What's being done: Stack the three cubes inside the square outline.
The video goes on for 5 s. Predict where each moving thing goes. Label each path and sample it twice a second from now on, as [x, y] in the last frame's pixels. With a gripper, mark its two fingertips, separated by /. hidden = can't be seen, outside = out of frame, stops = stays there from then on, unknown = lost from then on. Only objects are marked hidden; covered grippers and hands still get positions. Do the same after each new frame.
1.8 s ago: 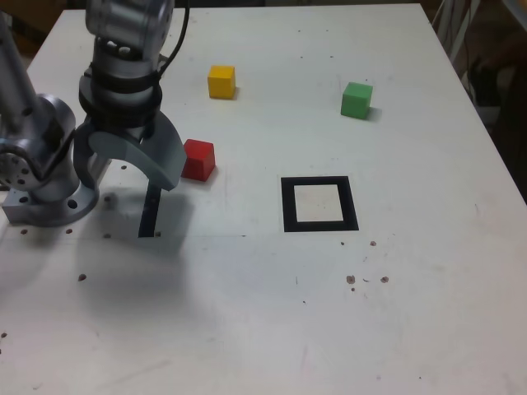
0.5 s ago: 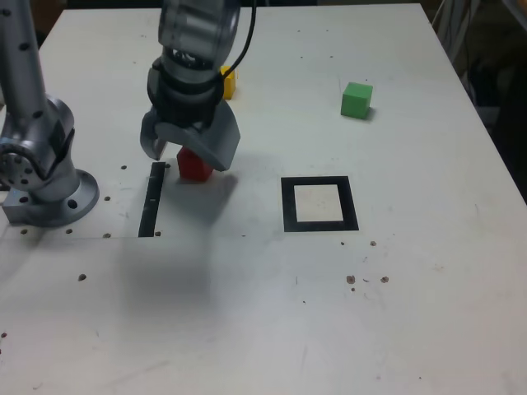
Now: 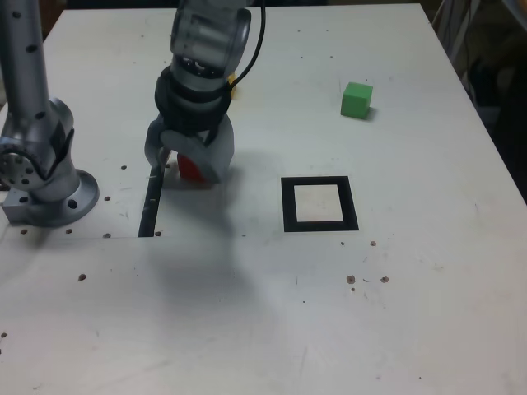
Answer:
red cube: [196, 160] [189, 158] [215, 162] [241, 166] [268, 176] [296, 191] [314, 198] [317, 194] stops
gripper: [209, 177]/[172, 161] [195, 170]/[171, 160] [195, 159]/[181, 153] [234, 153]/[223, 149] [299, 212]/[288, 206] [307, 197]/[296, 192] [313, 204]/[300, 197] [328, 206]/[303, 193] [345, 213]/[296, 188] [359, 180]/[288, 152] [292, 100]/[228, 82]

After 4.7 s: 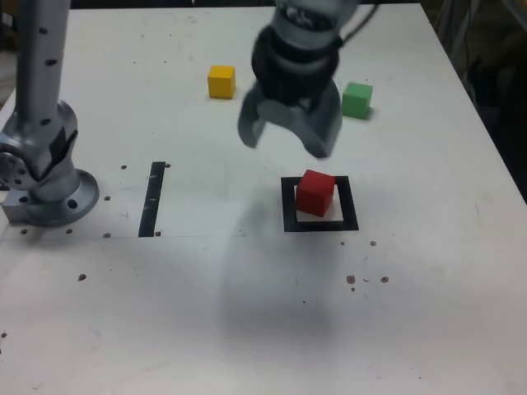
yellow cube: [221, 82] [221, 82] [221, 82] [221, 82] [220, 83] [223, 84] [229, 71] [242, 67] [265, 94] [290, 127] [310, 156]
gripper: [330, 159]/[261, 132] [288, 76]/[227, 62] [238, 58]/[186, 49] [244, 85]/[198, 73] [239, 93]/[203, 83] [237, 98]/[212, 92] [236, 83]/[224, 81] [246, 77]/[232, 74] [299, 119]/[284, 116] [314, 146]/[299, 142] [304, 172]/[290, 167]

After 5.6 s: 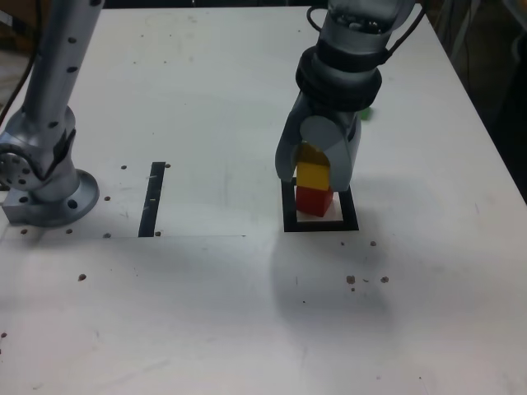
green cube: [357, 100] [357, 100] hidden hidden [357, 100] [357, 100] [357, 100] [356, 100] [355, 100] [352, 95] [361, 74]
gripper: [314, 181]/[299, 176] [320, 189]/[297, 179] [337, 202]/[291, 182] [353, 197]/[292, 170] [367, 97]/[298, 70] [390, 50]/[332, 26] [385, 99]/[336, 73] [375, 114]/[341, 95] [362, 114]/[343, 104] [354, 110]/[341, 104] [362, 89]/[352, 84]

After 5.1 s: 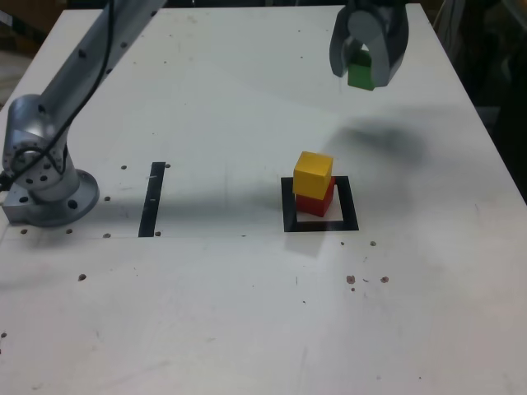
green cube: [362, 70] [331, 91] [282, 103] [286, 118] [309, 133] [316, 143] [316, 149] stops
gripper: [366, 80]/[356, 76] [328, 96]/[317, 91] [276, 103]/[265, 98] [279, 122]/[266, 118] [311, 157]/[299, 152] [321, 154]/[308, 149] [320, 160]/[303, 153] [353, 174]/[300, 152] [364, 169]/[295, 142] [295, 114]/[219, 93] [196, 169]/[125, 134]

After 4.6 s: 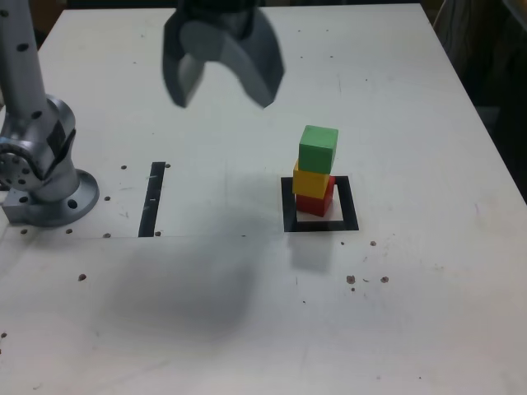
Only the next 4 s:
red cube: [315, 193] [315, 193] [291, 193] [267, 193] [242, 193] [237, 213] [231, 232] [226, 251] [226, 251]
yellow cube: [313, 175] [313, 175] [284, 162] [255, 148] [226, 134] stops
green cube: [318, 150] [318, 150] [291, 136] [263, 121] [236, 107] [272, 108] [308, 110] [343, 111] [343, 111]
gripper: [271, 120]/[196, 96] [196, 179]/[125, 145] [199, 206]/[128, 186] [186, 210]/[116, 190] [186, 207]/[117, 186] stops

